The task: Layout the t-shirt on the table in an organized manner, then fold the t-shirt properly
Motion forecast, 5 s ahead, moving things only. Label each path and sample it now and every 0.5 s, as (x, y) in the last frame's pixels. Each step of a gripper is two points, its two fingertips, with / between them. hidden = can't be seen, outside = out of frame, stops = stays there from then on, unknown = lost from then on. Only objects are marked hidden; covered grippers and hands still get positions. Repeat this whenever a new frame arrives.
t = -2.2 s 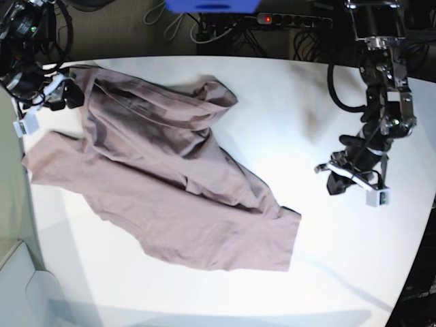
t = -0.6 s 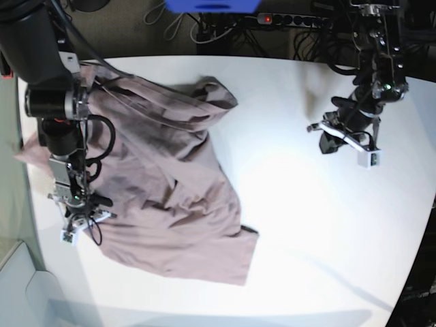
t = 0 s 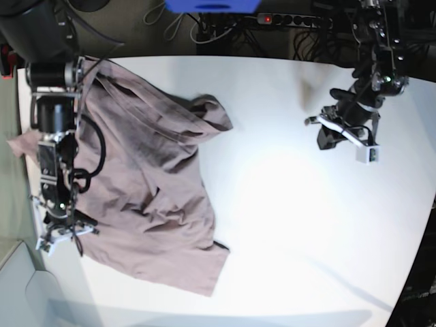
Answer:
mauve t-shirt: (134, 181) (134, 181) (133, 181) (132, 181) (131, 182) (137, 186) (145, 189) (142, 185) stops
robot's left gripper: (320, 148)/(320, 148) (305, 163)/(304, 163) (246, 169)/(229, 171) (204, 169)/(187, 171) (185, 176)/(184, 176) (212, 231)/(211, 230) (129, 197)/(128, 196) (129, 183)/(120, 171) (221, 213)/(197, 205) (240, 192)/(219, 193) (226, 183)/(225, 184)
robot's right gripper: (63, 235)/(63, 235) (136, 194)/(133, 194) (90, 147)/(76, 144) (84, 138)/(71, 136) (81, 135)/(68, 133) (82, 135)/(69, 133) (85, 131)/(71, 129) (84, 128)/(71, 125) (85, 127)/(72, 125) (90, 126)/(77, 124) (90, 126)/(77, 124)

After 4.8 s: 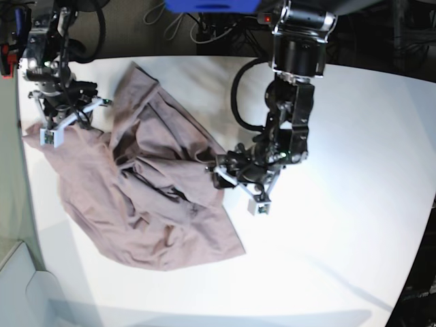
mauve t-shirt: (142, 184) (140, 184) (135, 184) (134, 183) (149, 174) (187, 169) (219, 165) (216, 161) (208, 151) (203, 144) (203, 146)
robot's left gripper: (235, 184)/(216, 184) (201, 184)/(200, 183) (161, 94)/(160, 93) (159, 63)/(159, 62) (229, 132)/(228, 131) (365, 175)/(364, 175) (386, 170)/(385, 170) (386, 173)/(385, 173) (381, 167)/(380, 167) (375, 155)/(374, 155) (373, 151)/(372, 151)
robot's right gripper: (90, 126)/(77, 124) (87, 129)/(74, 126) (51, 138)/(39, 134) (46, 137)/(34, 132) (49, 135)/(37, 130) (88, 131)/(75, 128) (103, 144)/(90, 142) (65, 134)/(64, 134) (34, 124)/(33, 124) (113, 194)/(112, 194) (128, 226)/(127, 226)

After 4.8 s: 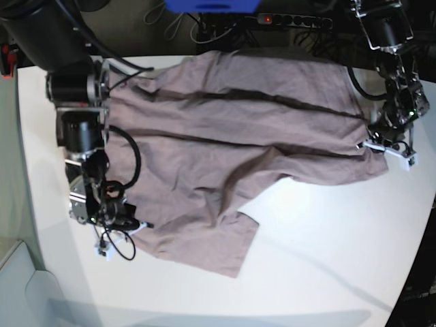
mauve t-shirt: (203, 144) (203, 149) (200, 144) (198, 142) (198, 142) (199, 143) (201, 146) (202, 146) (207, 147) (214, 149) (221, 149)
robot's left gripper: (374, 151)/(373, 151) (372, 154)/(371, 154) (372, 186)/(371, 187) (359, 191)/(359, 192) (371, 168)/(357, 176) (381, 171)/(364, 179) (340, 149)/(323, 155) (332, 158)/(317, 164) (349, 193)/(338, 197) (356, 222)/(344, 225) (327, 153)/(324, 153)
robot's right gripper: (132, 222)/(131, 221) (89, 221)/(89, 220) (60, 215)/(59, 215) (127, 219)/(126, 219) (132, 230)/(131, 230) (143, 230)/(143, 230) (62, 238)/(62, 237) (64, 233)/(63, 232) (65, 209)/(64, 208) (75, 216)/(74, 216) (113, 240)/(112, 239)

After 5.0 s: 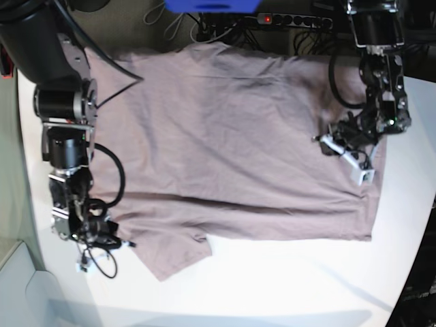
mauve t-shirt: (221, 149) (224, 149) (223, 149) (220, 148) (221, 148) (222, 150) (215, 155) (207, 157) (207, 157) (210, 160) (212, 162)
robot's left gripper: (327, 153)/(324, 153) (342, 148)/(340, 148) (357, 140)/(355, 140) (348, 162)/(345, 162) (354, 193)/(351, 194) (352, 204)/(350, 204) (363, 204)/(361, 205) (348, 211)/(345, 211) (339, 145)/(337, 145) (355, 177)/(353, 178) (352, 205)/(350, 206)
robot's right gripper: (113, 240)/(112, 239) (131, 234)/(130, 234) (98, 223)/(97, 222) (91, 244)/(90, 244) (119, 172)/(118, 172) (121, 137)/(121, 137) (106, 159)/(105, 159) (86, 167)/(86, 166) (96, 174)/(95, 174) (101, 155)/(101, 155) (102, 142)/(101, 142)

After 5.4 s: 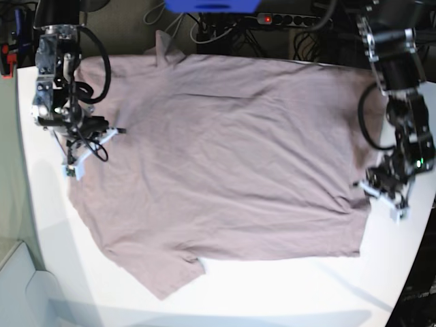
mauve t-shirt: (213, 163) (211, 165) (210, 169) (214, 172) (223, 175) stops
robot's left gripper: (368, 196)/(366, 197) (345, 139)/(342, 140) (349, 144)/(347, 144) (359, 160)/(357, 161) (371, 176)/(369, 177) (361, 174)/(358, 174) (399, 135)/(377, 136) (422, 104)/(402, 103) (430, 85)/(410, 85) (423, 95)/(402, 96) (405, 105)/(385, 107)
robot's right gripper: (101, 146)/(100, 146) (100, 153)/(100, 152) (93, 181)/(92, 181) (84, 199)/(83, 199) (86, 188)/(85, 188) (93, 150)/(92, 150) (87, 125)/(87, 125) (79, 113)/(78, 113) (63, 98)/(63, 98) (71, 99)/(57, 97) (67, 92)/(51, 90)

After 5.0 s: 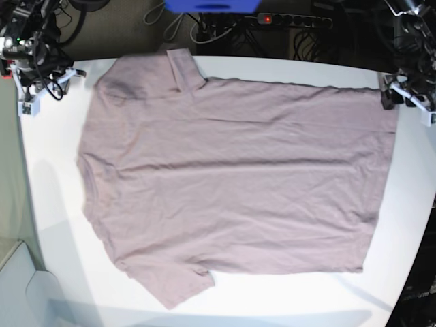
mauve t-shirt: (223, 175) (223, 175) (223, 175) (224, 175) (225, 175) (226, 174) (226, 177) (223, 193) (223, 204) stops
robot's left gripper: (405, 105)/(385, 107) (395, 108)/(385, 108) (390, 106)/(390, 106) (390, 106)/(390, 106) (391, 106)/(390, 106) (391, 102)/(391, 102) (399, 128)/(398, 128) (407, 162)/(407, 162) (397, 174)/(396, 174) (381, 183)/(381, 183) (382, 185)/(380, 185)
robot's right gripper: (67, 92)/(51, 90) (84, 91)/(68, 90) (120, 78)/(103, 80) (125, 77)/(109, 78) (143, 77)/(131, 78) (137, 76)/(136, 76) (123, 96)/(121, 97) (115, 138)/(113, 139) (115, 169)/(113, 169) (117, 168)/(116, 168) (113, 183)/(111, 183)

